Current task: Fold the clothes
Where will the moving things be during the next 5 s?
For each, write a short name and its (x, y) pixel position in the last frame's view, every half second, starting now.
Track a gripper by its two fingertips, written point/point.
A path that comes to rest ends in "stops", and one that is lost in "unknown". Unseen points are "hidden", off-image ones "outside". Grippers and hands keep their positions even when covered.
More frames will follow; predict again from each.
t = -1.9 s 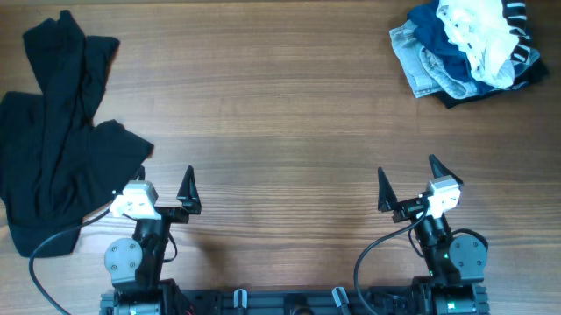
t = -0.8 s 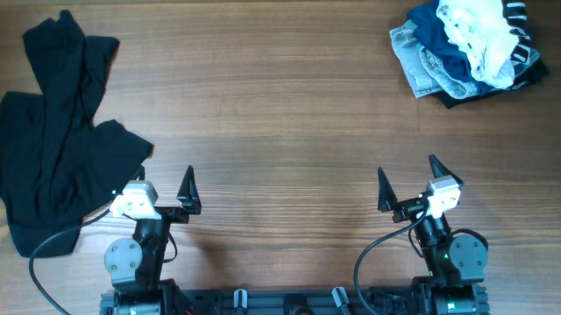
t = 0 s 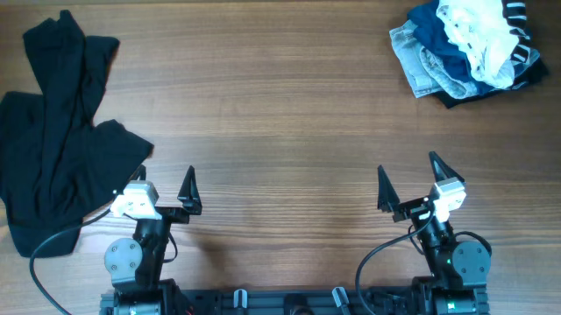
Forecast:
black shirt: (63, 142) (63, 142) (63, 142) (63, 142) (151, 119) (207, 120) (216, 122) (214, 123) (215, 122) (215, 126) (216, 130)
robot's left gripper: (145, 166)/(190, 168) (128, 142)/(174, 133) (132, 147)/(167, 131) (141, 152)/(145, 150) (271, 117)/(271, 117) (246, 87)/(284, 82) (118, 151)/(149, 127) (142, 181)/(142, 181) (175, 188)/(175, 188) (160, 123)/(160, 123) (145, 134)/(181, 121)
robot's right gripper: (382, 167)/(429, 153) (376, 109)/(422, 90) (347, 97)/(380, 91) (349, 97)/(378, 92) (352, 96)/(374, 92) (366, 84)/(390, 86) (343, 95)/(371, 92) (344, 95)/(372, 92) (346, 114)/(369, 118) (325, 126)/(346, 124) (332, 104)/(332, 104)

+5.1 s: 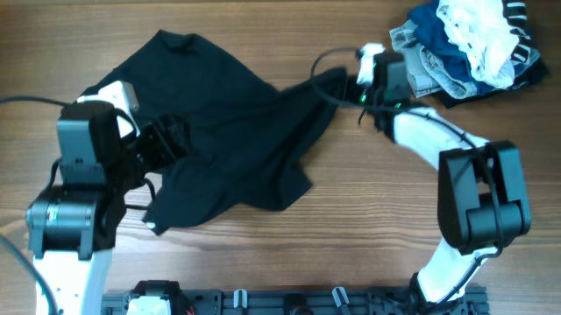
black shirt: (216, 131) (261, 100) (259, 100) (259, 100) (249, 114) (249, 114) (254, 109) (260, 104) (262, 104) (275, 109) (273, 121)
robot's left gripper: (147, 134)/(187, 119) (153, 99)/(189, 85) (119, 124)/(133, 111) (127, 125)/(127, 125) (92, 141)/(92, 141) (93, 141)/(93, 141) (94, 143)/(94, 143) (124, 148)/(124, 148) (125, 151)/(125, 151) (140, 170)/(140, 170) (124, 201)/(124, 201)
robot's right gripper: (343, 79)/(343, 79) (368, 16)/(402, 19) (342, 56)/(369, 61) (342, 75)/(366, 83) (320, 137)/(349, 140) (317, 154)/(346, 156) (394, 94)/(394, 94) (342, 125)/(372, 128) (310, 169)/(318, 168) (403, 141)/(404, 141) (410, 118)/(411, 118)

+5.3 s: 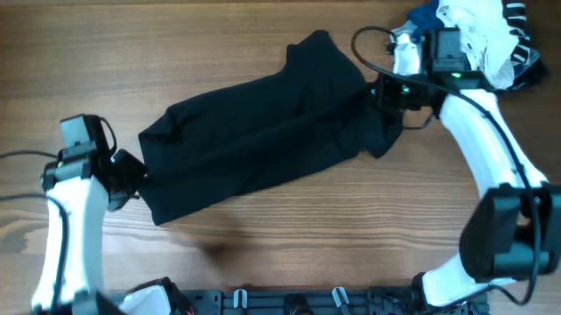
black shirt: (269, 129) (269, 128) (268, 128) (267, 127) (259, 127) (255, 127) (256, 133) (257, 140) (271, 149) (274, 151) (247, 149)
robot's left gripper: (135, 183)/(135, 183) (133, 193)/(154, 169) (146, 119)/(188, 113) (161, 126)/(166, 126) (127, 111)/(127, 111) (138, 108)/(138, 108) (138, 108)/(138, 108) (131, 118)/(131, 118) (151, 174)/(155, 172) (137, 196)/(174, 174) (150, 193)/(184, 179)
robot's right gripper: (369, 91)/(369, 91) (352, 102)/(376, 103) (359, 22)/(395, 19) (326, 29)/(353, 23) (314, 24)/(335, 21) (289, 48)/(310, 44) (306, 42)/(307, 42) (332, 45)/(333, 45) (377, 108)/(382, 108) (355, 103)/(390, 104) (353, 98)/(390, 99)

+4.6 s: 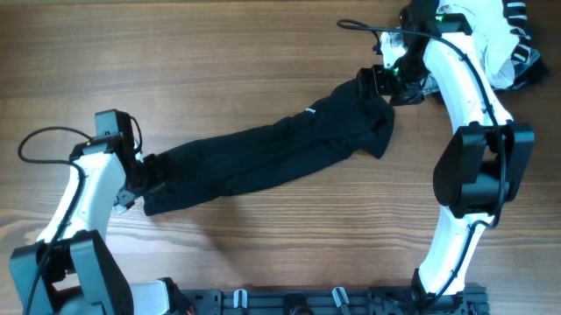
black shirt: (274, 151) (240, 149) (206, 147) (198, 148) (199, 149) (200, 149) (230, 136) (263, 127) (276, 124) (273, 123) (281, 119)
robot's left gripper: (137, 199)/(174, 179) (157, 188)/(182, 179) (93, 139)/(94, 138) (90, 136)/(91, 135) (94, 143)/(95, 142) (95, 143)/(97, 142) (111, 149)/(113, 148) (179, 117)/(180, 117) (212, 126)/(252, 121) (161, 139)/(200, 124) (161, 139)/(200, 124)
robot's right gripper: (355, 101)/(390, 102) (353, 97)/(390, 98) (346, 105)/(372, 110) (290, 157)/(313, 154) (310, 147)/(321, 145) (295, 156)/(300, 154) (356, 107)/(356, 107) (347, 111)/(348, 111) (340, 116)/(357, 116) (322, 117)/(338, 123) (346, 91)/(346, 91)

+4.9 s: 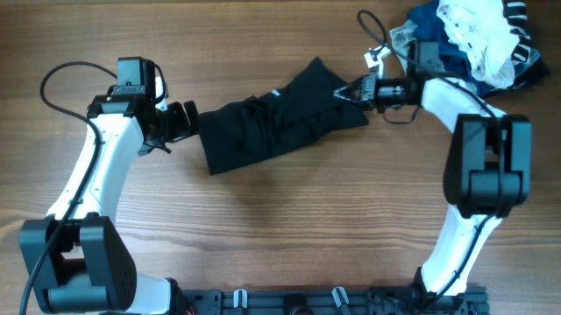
black shirt: (280, 117) (282, 128) (283, 133) (283, 133) (287, 135) (290, 136) (346, 100) (345, 101) (409, 71) (474, 42) (539, 13)
robot's left gripper: (161, 139)/(200, 125) (148, 134)/(187, 118) (144, 129)/(182, 112) (137, 131)/(175, 112) (134, 129)/(171, 110) (134, 130)/(171, 111) (134, 130)/(171, 110) (130, 133)/(167, 112) (113, 144)/(148, 120) stops
robot's right gripper: (335, 94)/(336, 94) (268, 124)/(271, 122) (284, 80)/(319, 70) (301, 119)/(333, 110) (287, 133)/(292, 130) (278, 144)/(306, 132) (331, 115)/(367, 106) (301, 97)/(338, 78) (304, 110)/(335, 99) (387, 28)/(389, 27) outside

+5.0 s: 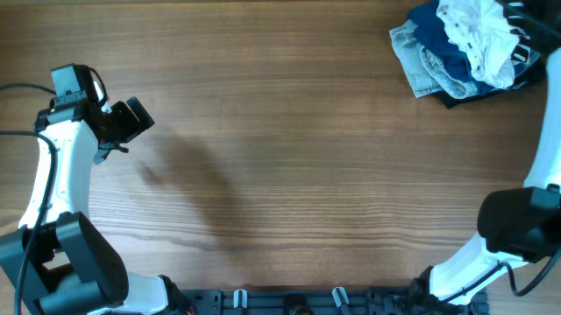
black shirt: (539, 13) (520, 17) (507, 19) (504, 22) stops
robot's left gripper: (113, 144)/(148, 120) (112, 141)/(147, 116) (110, 136)/(145, 112) (110, 136)/(145, 112) (110, 136)/(145, 112) (110, 137)/(146, 113) (110, 137)/(146, 112) (110, 136)/(146, 112) (110, 137)/(146, 112) (110, 137)/(145, 112) (95, 85)/(142, 70)
robot's right gripper: outside outside (473, 4)/(481, 3) outside outside outside/(514, 6) outside (423, 134)/(473, 139) (405, 158)/(451, 159) (398, 161)/(446, 158) (398, 161)/(446, 158)

